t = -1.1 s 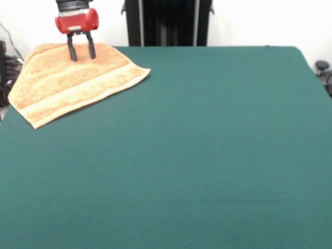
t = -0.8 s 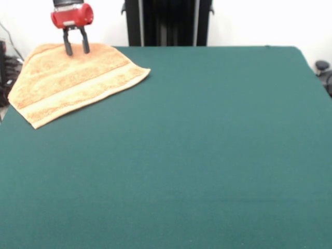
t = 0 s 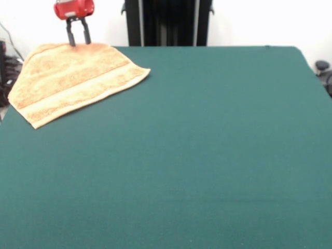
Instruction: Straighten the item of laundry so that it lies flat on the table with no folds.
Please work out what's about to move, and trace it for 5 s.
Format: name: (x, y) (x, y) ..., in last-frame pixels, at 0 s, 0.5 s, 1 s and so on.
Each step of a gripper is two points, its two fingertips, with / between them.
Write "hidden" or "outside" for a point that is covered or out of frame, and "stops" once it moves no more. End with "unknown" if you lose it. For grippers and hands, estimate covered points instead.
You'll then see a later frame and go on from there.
gripper: (85, 42)/(74, 43) (101, 45)/(90, 48) (116, 48)/(106, 52) (134, 46)/(124, 52) (131, 52)/(122, 59) (133, 52)/(123, 60) (135, 54)/(124, 61) (138, 56)/(126, 62) stops

